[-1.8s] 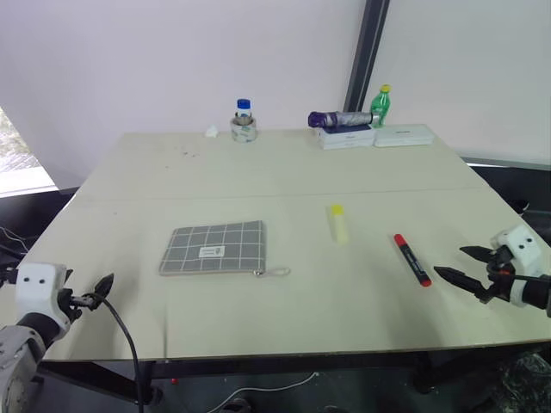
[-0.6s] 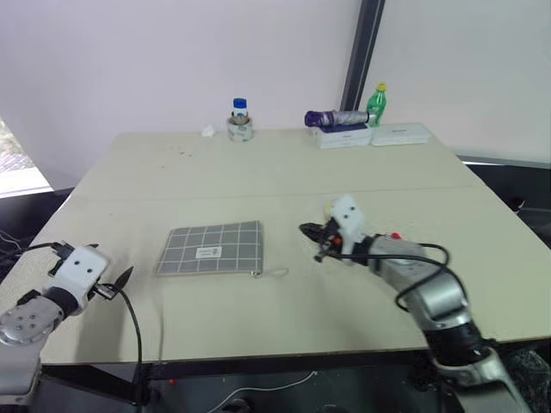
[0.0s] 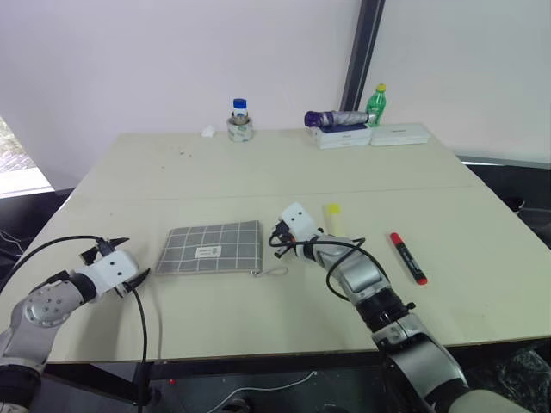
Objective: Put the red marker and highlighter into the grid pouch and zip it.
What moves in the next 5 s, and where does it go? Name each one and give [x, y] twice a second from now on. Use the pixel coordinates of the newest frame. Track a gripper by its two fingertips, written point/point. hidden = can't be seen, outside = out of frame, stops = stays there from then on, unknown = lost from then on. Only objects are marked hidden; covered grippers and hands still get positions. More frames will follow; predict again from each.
gray grid pouch: [214, 249] [213, 250] [212, 252] [212, 254] [220, 239] [235, 221] [247, 221] [254, 224] [265, 217] [261, 208] [259, 206]
left gripper: [129, 238]/[150, 268] [157, 236]/[169, 274] [172, 249]/[178, 280] [187, 263]/[187, 285] [199, 258]/[199, 262] [213, 240]/[215, 243] [227, 240]/[228, 244] [235, 241]/[236, 245] [241, 237]/[243, 240] [242, 226]/[244, 230] [238, 226]/[240, 229]
right gripper: [275, 232]/[278, 229] [257, 234]/[261, 231] [258, 235]/[261, 232] [258, 236]/[262, 233] [273, 221]/[281, 211] [291, 211]/[306, 193] [293, 212]/[306, 198] [276, 220]/[282, 214] [247, 242]/[251, 239] [261, 243]/[271, 225] [311, 237]/[321, 229]

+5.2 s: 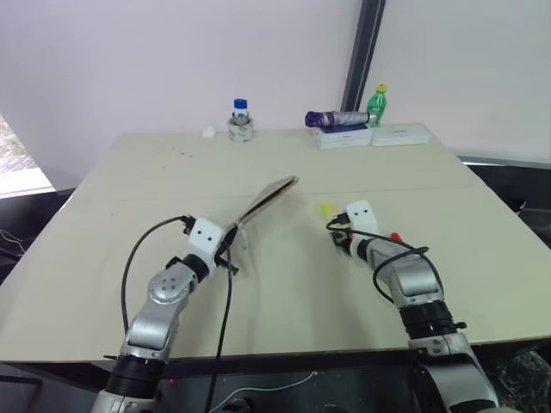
gray grid pouch: [258, 206] [260, 206] [266, 206] [275, 220] [288, 244] [285, 220] [292, 217] [297, 219] [299, 220] [304, 225] [312, 234]
yellow highlighter: [334, 222] [317, 199] [307, 211] [302, 229] [298, 255] hidden hidden hidden hidden hidden hidden
red and black marker: [412, 260] [412, 260] [412, 260] [412, 260] [412, 260] [412, 260] [412, 260] [410, 259] [384, 248] [352, 242] [346, 246]
left gripper: [237, 226]/[238, 229] [238, 227]/[239, 230] [244, 227]/[245, 231] [252, 239]/[254, 243] [268, 259]/[268, 264] [259, 238]/[260, 242] [263, 235]/[265, 238] [267, 236]/[269, 239] [269, 237]/[271, 240] [273, 241]/[274, 244] [279, 248]/[281, 252]
right gripper: [331, 235]/[341, 231] [322, 215]/[334, 204] [313, 226]/[324, 216] [307, 243]/[318, 230] [301, 270]/[316, 248] [354, 251]/[376, 231] [397, 257]/[419, 241] [407, 266]/[420, 258] [389, 260]/[397, 253] [361, 254]/[368, 244] [355, 257]/[361, 246]

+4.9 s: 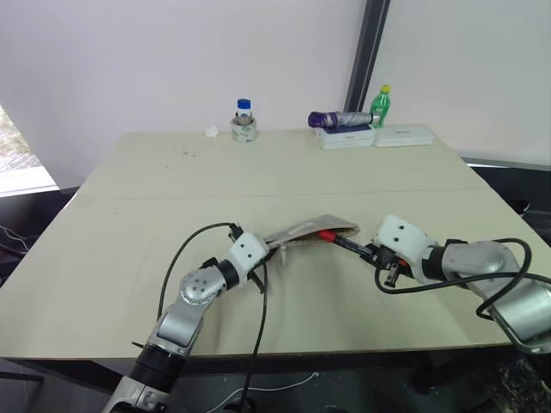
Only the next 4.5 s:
gray grid pouch: [311, 232] [315, 239] [321, 234] [322, 222] [322, 210] [320, 203] [323, 202] [312, 212] [305, 226] [302, 236]
red and black marker: [350, 245] [333, 247] [322, 244] hidden hidden hidden hidden hidden hidden hidden
left gripper: [277, 247]/[279, 250] [286, 251]/[287, 256] [290, 247]/[292, 253] [294, 236]/[297, 243] [299, 226]/[301, 232] [301, 222]/[303, 228] [302, 220]/[305, 226] [288, 223]/[289, 227] [271, 226]/[280, 240] [253, 226]/[275, 254]
right gripper: [359, 256]/[366, 246] [338, 261]/[340, 244] [324, 254]/[335, 220] [316, 248]/[330, 217] [308, 242]/[326, 215] [305, 240]/[323, 219] [308, 233]/[315, 227] [364, 202]/[369, 198] [372, 202]/[387, 191] [354, 221]/[382, 199]

